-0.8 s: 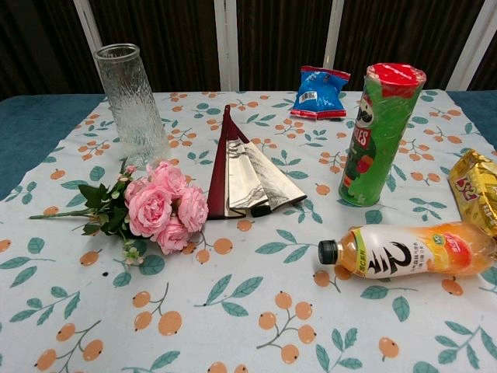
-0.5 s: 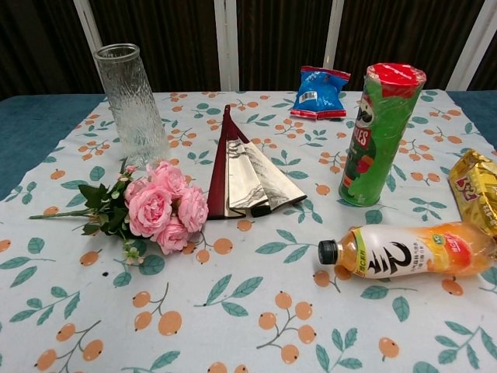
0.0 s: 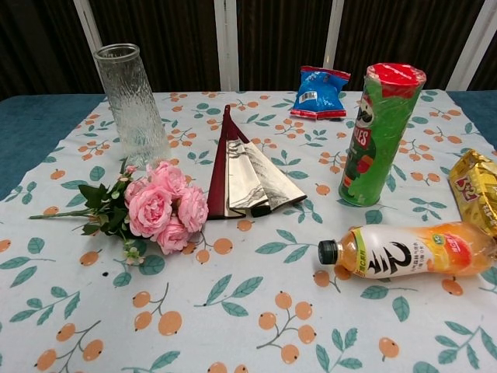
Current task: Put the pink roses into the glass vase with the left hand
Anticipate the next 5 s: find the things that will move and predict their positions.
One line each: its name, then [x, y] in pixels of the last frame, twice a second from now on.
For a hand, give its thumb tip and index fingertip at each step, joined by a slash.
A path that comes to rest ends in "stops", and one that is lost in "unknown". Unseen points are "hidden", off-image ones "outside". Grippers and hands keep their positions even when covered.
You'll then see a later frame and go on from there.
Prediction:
pink rose bouquet: [141, 209] [141, 209] [144, 210] [149, 208] [162, 184] [114, 85] [79, 19] [94, 8] [124, 14] [123, 15] [106, 20]
left robot hand: outside [95, 210]/[123, 134] [129, 222]/[159, 151] [158, 222]/[182, 164] [173, 192]/[193, 140] outside outside outside outside outside outside

